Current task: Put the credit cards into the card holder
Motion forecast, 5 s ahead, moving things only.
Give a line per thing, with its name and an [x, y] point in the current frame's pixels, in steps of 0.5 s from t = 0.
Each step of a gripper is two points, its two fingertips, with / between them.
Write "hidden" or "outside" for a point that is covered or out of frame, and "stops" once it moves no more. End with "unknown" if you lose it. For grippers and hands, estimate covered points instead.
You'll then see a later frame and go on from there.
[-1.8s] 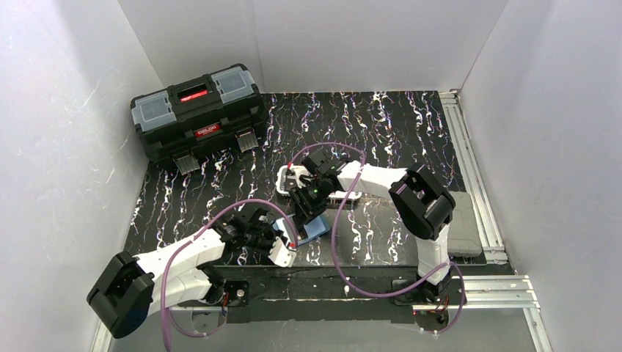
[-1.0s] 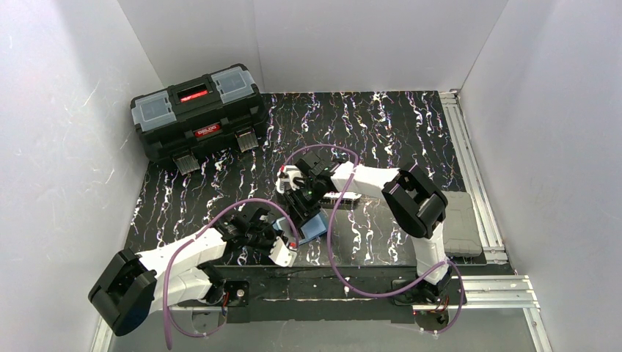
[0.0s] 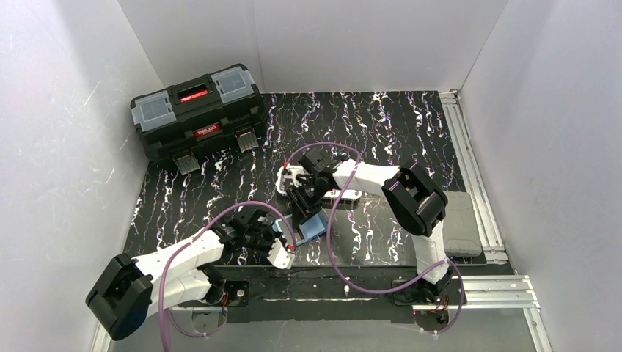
left gripper: [282, 240]/[284, 233] [281, 240]/[283, 233] [282, 239]/[284, 232] [280, 239]/[283, 229] [282, 229]/[284, 218] [281, 206]/[286, 196] [277, 178]/[287, 169] [274, 155]/[290, 148] [282, 162]/[299, 156] [290, 175]/[305, 169] [296, 188]/[309, 183]
right gripper: [296, 221]/[301, 219] [292, 222]/[298, 221] [292, 223]/[297, 221] [293, 221]/[299, 218] [294, 222]/[299, 219] [307, 208]/[314, 206] [329, 183]/[338, 182] [345, 163]/[356, 163] [331, 166]/[348, 169] [322, 171]/[341, 176] [319, 176]/[337, 181]

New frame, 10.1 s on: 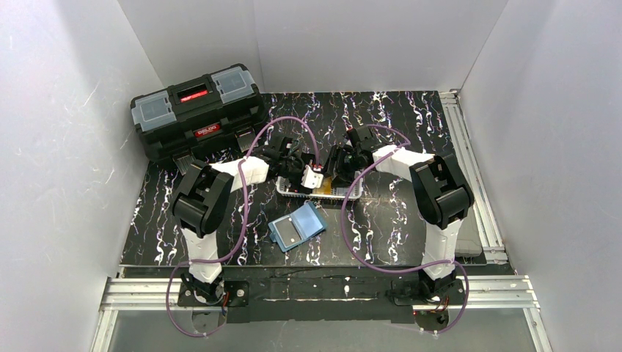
gold credit card: [324, 183] [326, 183] [328, 184] [328, 183] [328, 182] [324, 180] [320, 179] [315, 179] stops
left gripper: [306, 192]/[316, 188] [309, 192]/[318, 188] [311, 193]/[321, 188] [311, 192]/[321, 187] [305, 190]/[316, 184] [301, 187]/[310, 181] [298, 184]/[306, 178] [296, 181]/[302, 174] stops
right gripper: [324, 178]/[335, 184] [326, 178]/[337, 184] [329, 179]/[338, 184] [330, 180]/[336, 183] [330, 180]/[335, 182] [327, 180]/[331, 182] [322, 179]/[325, 182] [317, 179]/[320, 182] stops

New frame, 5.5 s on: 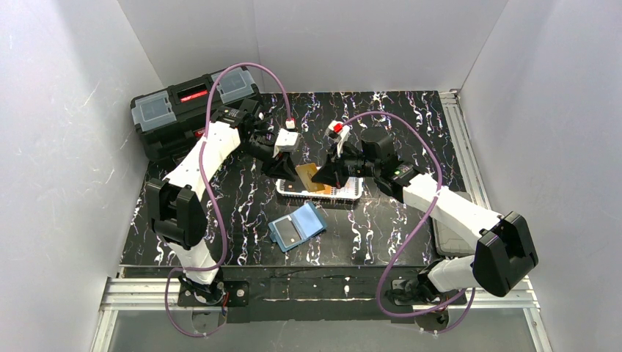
gold credit card: [310, 177] [310, 177] [310, 177] [312, 177] [317, 174] [322, 168] [318, 162] [314, 163] stops
left gripper: [294, 181]/[298, 175] [295, 178]/[298, 174] [295, 176]/[298, 173] [297, 177]/[300, 174] [301, 177]/[303, 174] [300, 176]/[303, 172] [294, 165]/[299, 158] [300, 158]/[305, 150] [308, 155]/[314, 149] [310, 155]/[316, 150] [312, 157]/[317, 153]
right gripper: [311, 178]/[314, 181] [311, 178]/[314, 181] [311, 178]/[314, 181] [313, 177]/[316, 180] [317, 174]/[320, 177] [321, 168]/[324, 171] [318, 161]/[320, 164] [313, 162]/[316, 165] stops

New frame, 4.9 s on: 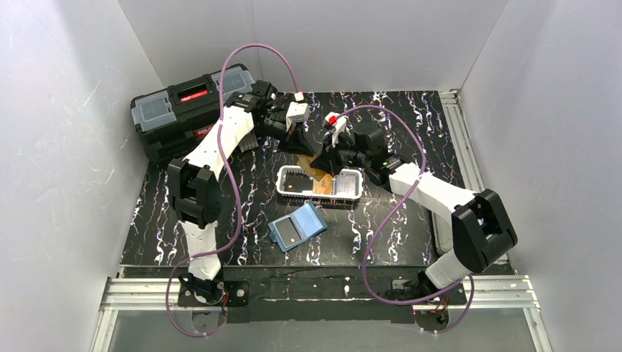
gold credit card: [313, 166] [313, 168] [310, 169] [306, 171] [304, 172] [309, 181] [323, 206] [322, 205] [321, 207] stops
left gripper: [312, 156]/[318, 152] [312, 160]/[316, 157] [309, 162]/[313, 159] [305, 164]/[309, 161] [304, 164]/[308, 161] [299, 179]/[307, 164] [273, 228]/[285, 207] [269, 230]/[281, 219] [273, 233]/[282, 223] stops
right gripper: [310, 164]/[313, 167] [312, 167]/[316, 172] [312, 168]/[317, 174] [310, 169]/[315, 175] [309, 172]/[312, 175] [313, 179]/[315, 182] [326, 203]/[329, 206] [325, 202]/[327, 205] [323, 204]/[326, 207] stops

